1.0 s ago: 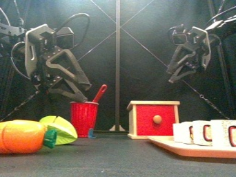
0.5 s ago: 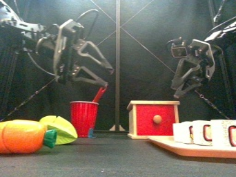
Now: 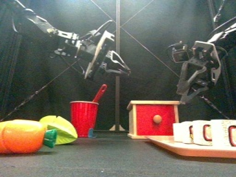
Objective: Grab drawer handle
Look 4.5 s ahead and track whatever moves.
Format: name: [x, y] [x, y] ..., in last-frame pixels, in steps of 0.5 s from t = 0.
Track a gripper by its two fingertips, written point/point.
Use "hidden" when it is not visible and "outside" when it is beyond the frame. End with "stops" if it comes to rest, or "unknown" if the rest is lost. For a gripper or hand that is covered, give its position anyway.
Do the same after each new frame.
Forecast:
left gripper: [130, 72]/[128, 75] [140, 91]/[138, 92] [144, 86]/[142, 88] [147, 86]/[145, 89] [143, 101]/[141, 103] stops
right gripper: [178, 93]/[182, 103] [171, 79]/[176, 93] [174, 75]/[180, 88] [176, 73]/[183, 86] [176, 82]/[185, 94] [180, 80]/[189, 88] [172, 92]/[183, 99] [163, 102]/[175, 107] [154, 114]/[167, 116] [152, 117]/[165, 118]

